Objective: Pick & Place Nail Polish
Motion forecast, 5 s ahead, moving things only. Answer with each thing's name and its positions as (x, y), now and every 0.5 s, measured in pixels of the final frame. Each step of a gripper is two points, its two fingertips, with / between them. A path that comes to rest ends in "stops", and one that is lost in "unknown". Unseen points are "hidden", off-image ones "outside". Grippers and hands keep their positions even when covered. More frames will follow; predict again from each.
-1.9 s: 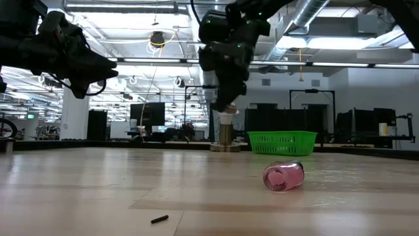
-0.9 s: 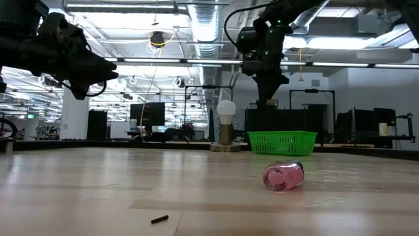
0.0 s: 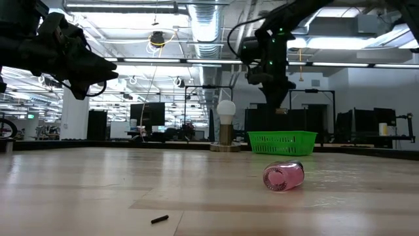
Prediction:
pink nail polish bottle with black cap: (283, 176) (283, 176) (283, 176) (283, 176) (283, 176) (300, 175) (340, 172) (362, 171) (359, 170) (355, 170) (332, 145)
robot's right gripper: (271, 113)/(273, 113) (271, 119)/(275, 119) (255, 104)/(262, 110) (265, 14)/(253, 39) (306, 3)/(268, 25) (311, 37)/(263, 59) (321, 150)/(261, 149) (320, 180)/(281, 172) (340, 115)/(321, 120) (383, 188)/(350, 179) (367, 187)/(362, 185)

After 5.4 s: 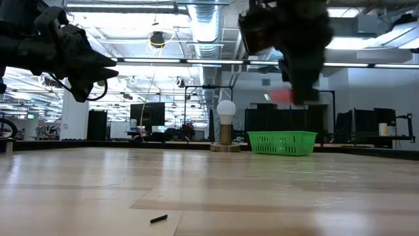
pink nail polish bottle with black cap: (291, 96) (260, 79) hidden hidden hidden hidden hidden hidden hidden hidden hidden
robot's left gripper: (118, 75)/(116, 67) (118, 74)/(117, 66) (119, 72)/(117, 63) (120, 66)/(118, 57) (120, 65)/(118, 56) (122, 64)/(121, 56) (123, 63)/(121, 54) (124, 59)/(123, 50) (124, 59)/(123, 50) (124, 59)/(123, 50) (107, 21)/(101, 14)
robot's right gripper: (299, 101)/(299, 104) (258, 80)/(260, 82) (282, 125)/(283, 125) (278, 121)/(285, 120) outside outside outside (343, 18)/(343, 18) (335, 55)/(335, 55) stops

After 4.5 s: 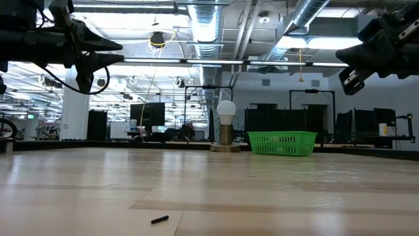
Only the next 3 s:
robot's left gripper: (124, 59)/(123, 50) (107, 21)/(101, 14) (108, 55)/(103, 51) stops

